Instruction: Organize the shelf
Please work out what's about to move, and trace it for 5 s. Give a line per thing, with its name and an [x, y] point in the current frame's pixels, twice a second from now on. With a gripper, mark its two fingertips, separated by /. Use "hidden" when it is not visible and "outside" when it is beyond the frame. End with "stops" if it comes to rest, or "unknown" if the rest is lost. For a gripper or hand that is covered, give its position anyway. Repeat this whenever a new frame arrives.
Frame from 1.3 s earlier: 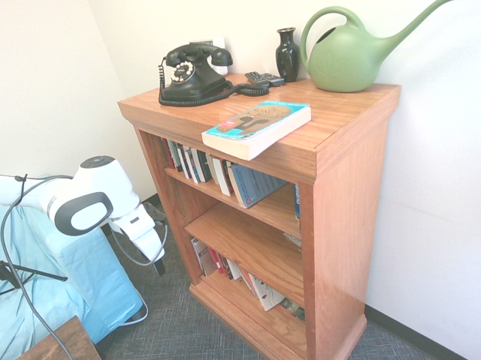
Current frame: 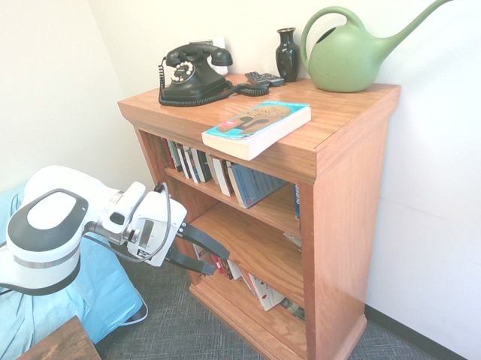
turquoise paperback book: [257, 128] [257, 128] [257, 128] [257, 128] [259, 128] [260, 128] [249, 130] [234, 133] [220, 136] [199, 181] [184, 220]
gripper: [224, 250]/[212, 267] [207, 172]/[207, 204] [215, 125]/[217, 161] [239, 120]/[239, 154] [249, 121]/[248, 155] [247, 126]/[247, 148] [249, 131]/[249, 139] [237, 126]/[237, 132] [202, 148]/[201, 152] [165, 205]/[164, 207] [170, 234]/[168, 235]

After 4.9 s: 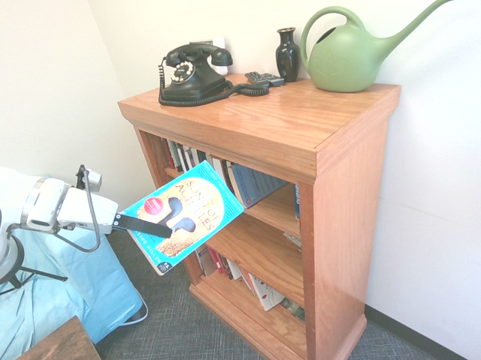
turquoise paperback book: [181, 218] [193, 229] [200, 231] [212, 226] [222, 209] [232, 204] [242, 201] [246, 196] [250, 191] stops
gripper: [167, 232]/[166, 233] [180, 243]/[178, 243] [186, 244]/[183, 244] [200, 238]/[198, 237] [211, 220]/[208, 219] [220, 212]/[217, 211] [232, 208]/[229, 207] [238, 199]/[235, 197] [241, 194]/[239, 193] [241, 194]/[239, 193] [240, 195]/[231, 192]

